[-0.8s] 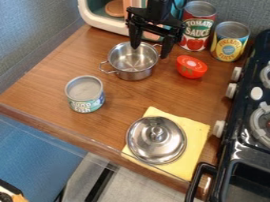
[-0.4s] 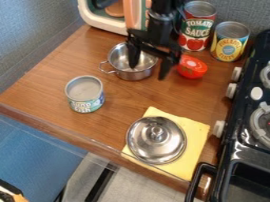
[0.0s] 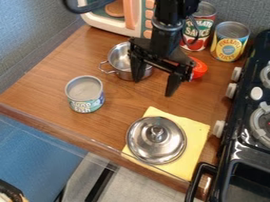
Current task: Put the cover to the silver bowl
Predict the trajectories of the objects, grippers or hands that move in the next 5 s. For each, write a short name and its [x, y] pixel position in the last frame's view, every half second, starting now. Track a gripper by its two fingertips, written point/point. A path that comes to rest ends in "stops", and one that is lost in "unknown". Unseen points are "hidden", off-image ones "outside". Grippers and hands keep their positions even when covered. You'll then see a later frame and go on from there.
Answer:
silver lid with knob: [156, 140] [156, 140] [156, 140] [156, 139] [157, 125] [159, 76] [154, 48] [140, 51] [130, 54] [132, 57] [132, 58]
yellow cloth: [167, 143] [167, 143] [167, 143] [167, 141] [167, 136] stops
black robot gripper: [137, 82]/[168, 96] [134, 106]/[165, 124] [132, 131]/[162, 152] [141, 135]/[155, 147] [144, 122]/[156, 132] [147, 73]/[158, 80] [144, 45]/[154, 51] [131, 48]/[141, 53] [121, 52]/[131, 56] [123, 54]/[133, 59] [124, 56]/[135, 60]

